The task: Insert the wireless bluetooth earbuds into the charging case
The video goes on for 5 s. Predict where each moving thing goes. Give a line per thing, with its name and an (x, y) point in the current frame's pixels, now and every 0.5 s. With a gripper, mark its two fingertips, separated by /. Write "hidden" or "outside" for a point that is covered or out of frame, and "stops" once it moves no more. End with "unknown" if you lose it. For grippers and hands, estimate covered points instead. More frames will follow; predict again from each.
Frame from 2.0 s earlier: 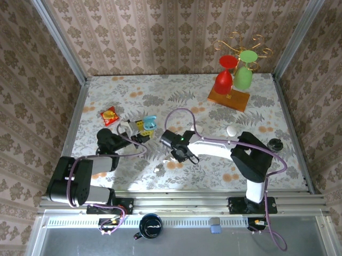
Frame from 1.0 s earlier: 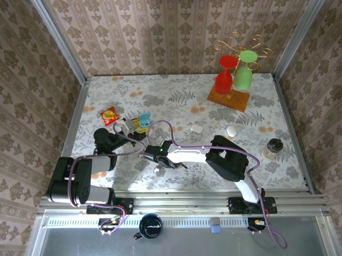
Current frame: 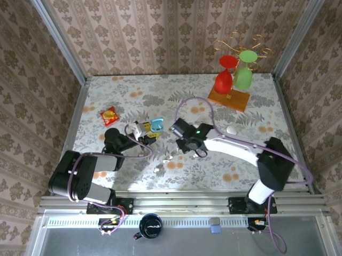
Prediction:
blue charging case: (157, 125) (168, 121) (173, 121) (175, 123) (175, 122) (174, 121) (173, 122) (173, 122) (172, 121) (171, 115) (171, 110)
robot's left gripper: (157, 126)/(159, 132) (169, 121)/(171, 127) (175, 122)/(177, 128) (176, 123)/(179, 129) (176, 121)/(179, 127) (176, 122)/(179, 128) (174, 121)/(177, 128) (173, 122)/(176, 128) (171, 120)/(174, 125) (171, 115)/(174, 121) (172, 109)/(176, 114)
robot's right gripper: (185, 143)/(188, 142) (180, 128)/(182, 128) (175, 124)/(177, 124) (174, 121)/(176, 121) (173, 122)/(175, 122) (171, 122)/(178, 122) (174, 117)/(182, 115) (169, 112)/(178, 110) (174, 113)/(182, 112) (178, 109)/(185, 113) (173, 108)/(176, 114)

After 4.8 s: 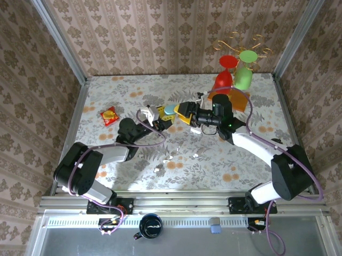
blue charging case: (170, 109) (172, 110) (177, 115) (180, 120) (168, 126) (167, 129) stops
white charging case: (197, 129) (197, 129) (197, 129) (197, 129) (197, 129) (197, 129) (197, 129) (197, 129) (197, 129) (197, 129) (187, 131)
robot's left gripper: (171, 109)/(174, 114) (173, 109)/(177, 115) (164, 107)/(176, 122) (140, 110)/(158, 117) (130, 126)/(148, 128) (130, 129)/(148, 130) (130, 129)/(149, 131) (131, 130)/(149, 131) (132, 128)/(150, 130) (134, 129)/(152, 131) (143, 131)/(156, 129)
robot's right gripper: (175, 109)/(179, 115) (173, 108)/(174, 111) (178, 109)/(179, 111) (183, 116)/(185, 118) (167, 122)/(171, 123) (166, 121)/(177, 121) (188, 129)/(197, 115) (198, 134)/(202, 120) (198, 135)/(201, 125) (198, 132)/(200, 126) (191, 131)/(192, 124)

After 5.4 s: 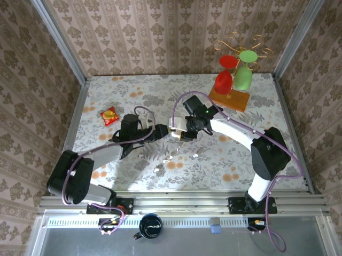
white charging case: (177, 134) (177, 134) (178, 130) (178, 124) (179, 127) (178, 130) (176, 130) stops
robot's left gripper: (165, 132)/(170, 130) (174, 133)/(176, 132) (177, 129)/(178, 129) (174, 122)/(175, 124) (176, 126)/(177, 129) (175, 130)/(175, 133) (172, 127)/(173, 131) (171, 128)/(172, 131) (171, 130)/(171, 133) (170, 127)/(171, 137) (173, 132)/(174, 141)
robot's right gripper: (181, 137)/(181, 130) (179, 137)/(179, 130) (178, 137)/(179, 122) (185, 133)/(190, 115) (184, 129)/(191, 113) (183, 125)/(191, 110) (177, 136)/(182, 121) (179, 137)/(180, 128) (178, 133)/(179, 127) (179, 132)/(179, 129) (181, 133)/(181, 130)

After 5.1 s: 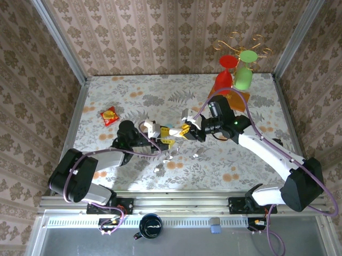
white charging case: (175, 132) (174, 133) (174, 132) (171, 133) (167, 132) (148, 124) (129, 116) (115, 112) (111, 112) stops
robot's left gripper: (174, 134)/(175, 141) (174, 133)/(175, 136) (174, 132)/(175, 136) (174, 133)/(174, 136) (165, 134)/(166, 137) (148, 123)/(150, 125) (130, 118)/(132, 119) (114, 116)/(117, 116) stops
robot's right gripper: (181, 133)/(181, 130) (179, 134)/(179, 131) (179, 133)/(179, 131) (178, 127)/(184, 115) (185, 111)/(196, 104) (179, 129)/(190, 126) (158, 152)/(166, 147) (140, 152)/(147, 149) (136, 154)/(141, 151) (138, 156)/(141, 154) (139, 159)/(142, 157)

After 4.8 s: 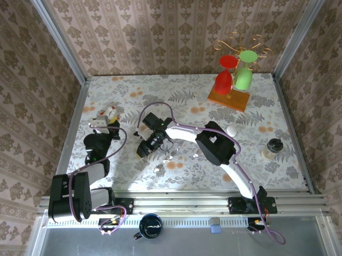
white charging case: (110, 112) (110, 112) (110, 112) (114, 113) (133, 116) (149, 121) (153, 125) (154, 125) (156, 125) (156, 124) (150, 122)
white earbud: hidden hidden (144, 163) (148, 155) (161, 129) (159, 124) (155, 126) (155, 127) (155, 127) (155, 127) (149, 125)
robot's left gripper: (112, 117)/(115, 117) (112, 117)/(115, 117) (112, 117)/(115, 117) (113, 117)/(116, 117) (134, 119)/(136, 121) (152, 125)/(155, 127) (156, 128)/(157, 130) (156, 128)/(158, 131) (156, 129)/(158, 131) (156, 128)/(158, 130) (150, 126)/(153, 128)
robot's right gripper: (139, 157)/(142, 155) (141, 161)/(145, 159) (144, 161)/(146, 159) (148, 156)/(149, 155) (165, 126)/(166, 125) (160, 123)/(161, 121) (158, 124)/(159, 123) (157, 125)/(157, 124) (153, 129)/(156, 124) (165, 119)/(172, 112) (176, 127)/(185, 125)

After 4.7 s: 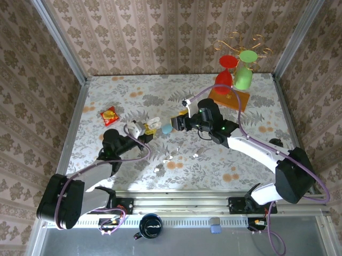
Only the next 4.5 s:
white charging case: (154, 123) (148, 121) (144, 119) (144, 120) (145, 120) (150, 124) (159, 129) (164, 136) stops
white earbud: (153, 126) (147, 124) (143, 123) (143, 123) (144, 124) (149, 127) (157, 132) (163, 137) hidden hidden
white earbud: (170, 157) (170, 157) (170, 157) hidden hidden (176, 145) (178, 138) hidden hidden hidden
robot's left gripper: (153, 127)/(155, 129) (148, 124)/(150, 127) (144, 123)/(146, 126) (144, 124)/(146, 126) (144, 125)/(147, 127) (147, 127)/(149, 130) (157, 132)/(159, 135) (164, 138)/(165, 140) (165, 140)/(166, 143) (166, 140)/(167, 143)
robot's right gripper: (171, 119)/(179, 114) (173, 140)/(181, 138) (169, 153)/(175, 152) (169, 155)/(174, 155) (170, 157)/(174, 157) (174, 152)/(177, 151) (183, 133)/(185, 131) (177, 133)/(178, 131) (173, 134)/(173, 132) (173, 135)/(173, 133)

